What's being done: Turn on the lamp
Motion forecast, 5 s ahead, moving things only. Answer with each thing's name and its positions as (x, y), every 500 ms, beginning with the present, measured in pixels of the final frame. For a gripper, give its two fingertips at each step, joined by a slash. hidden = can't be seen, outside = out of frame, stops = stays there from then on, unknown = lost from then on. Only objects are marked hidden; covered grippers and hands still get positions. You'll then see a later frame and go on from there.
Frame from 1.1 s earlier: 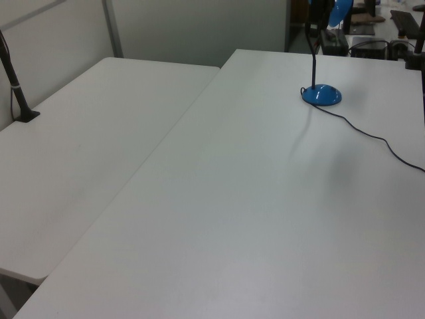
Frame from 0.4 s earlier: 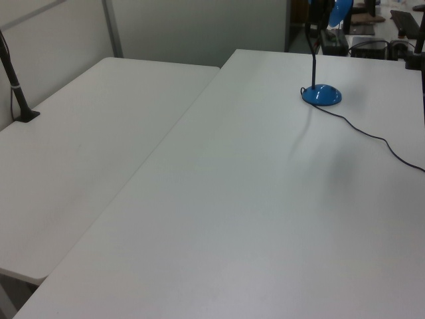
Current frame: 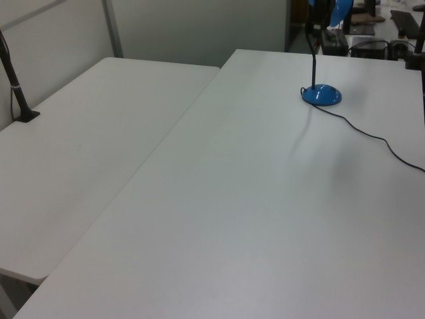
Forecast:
gripper: (326, 27)/(318, 38) (347, 25)/(355, 35) (353, 59)/(358, 68) (349, 80)/(349, 80) (341, 82)/(341, 82) (336, 82)/(336, 82) (335, 84)/(335, 84) (333, 87)/(333, 87) (333, 87)/(333, 87) (332, 87)/(332, 87) (347, 86)/(347, 86)

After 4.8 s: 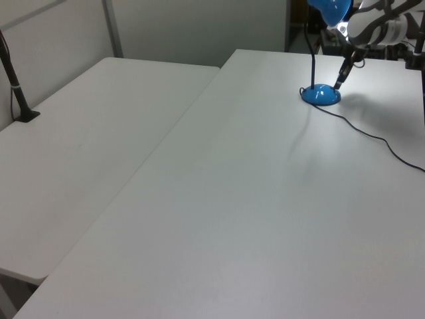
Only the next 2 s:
gripper: (337, 88)/(337, 88) (360, 80)/(360, 80) (375, 50)/(375, 50) (345, 33)/(344, 33) (335, 35)/(329, 45)

